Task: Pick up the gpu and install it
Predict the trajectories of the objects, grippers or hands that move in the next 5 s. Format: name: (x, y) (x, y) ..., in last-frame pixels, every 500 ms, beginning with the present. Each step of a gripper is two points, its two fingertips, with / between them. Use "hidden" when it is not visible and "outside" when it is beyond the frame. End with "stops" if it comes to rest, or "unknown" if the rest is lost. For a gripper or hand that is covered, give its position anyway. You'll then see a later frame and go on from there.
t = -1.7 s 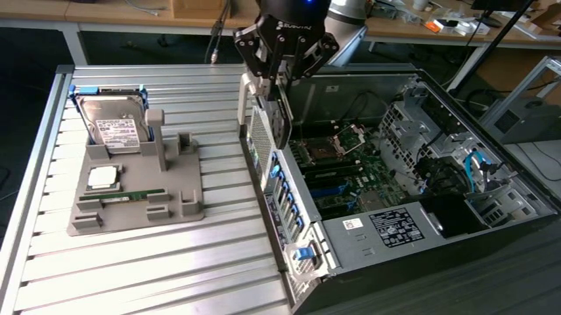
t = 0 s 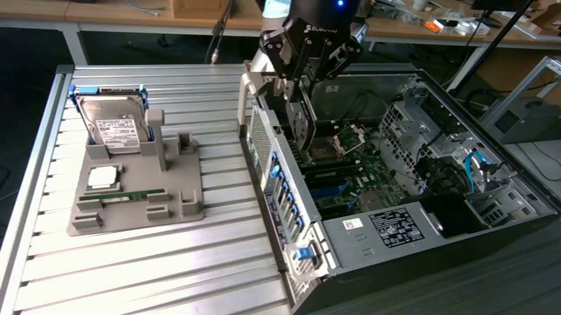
graphics card with black fan: (296, 111) (307, 111) (317, 110) (338, 111) (359, 112) (365, 113) (371, 114) (377, 114) (381, 116) (384, 117) (388, 119)
gripper: (312, 87)/(301, 88) (317, 87)/(307, 88) (330, 88)/(320, 88) (358, 89)/(349, 89) (372, 90)/(363, 91) (380, 91)/(371, 92) (384, 93)/(376, 94) (390, 95)/(381, 95) (395, 97)/(387, 97) (398, 99)/(390, 99) (402, 101)/(394, 102)

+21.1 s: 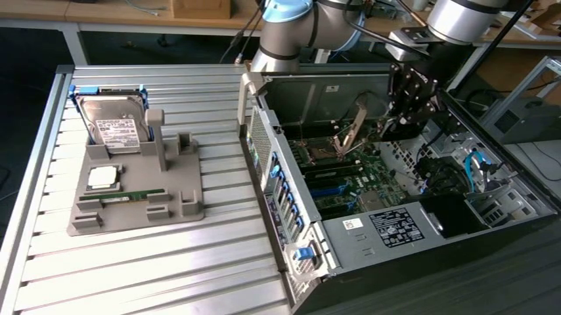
graphics card with black fan: (387, 129) (386, 130) (384, 132) (382, 133) (380, 136) (377, 137) (373, 139) (372, 141) (370, 142) stops
gripper: (398, 111)/(403, 116) (395, 113)/(400, 119) (393, 115)/(398, 121) (392, 117)/(396, 123) (389, 119)/(394, 125) (387, 121)/(392, 127) (384, 123)/(389, 129) (382, 124)/(387, 130) (381, 125)/(385, 131) stops

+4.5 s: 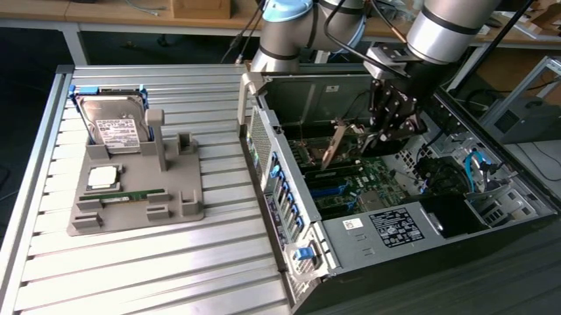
graphics card with black fan: (369, 143) (368, 143) (366, 144) (365, 144) (363, 147) (361, 149) (361, 149) (361, 149) (361, 149) (357, 150) (354, 151)
gripper: (380, 126)/(384, 132) (379, 127)/(383, 133) (377, 128)/(381, 134) (375, 129)/(379, 135) (373, 131)/(378, 137) (372, 133)/(377, 139) (372, 133)/(376, 139) (372, 133)/(376, 139) (371, 133)/(376, 139) (367, 134)/(371, 140) (364, 135)/(368, 141)

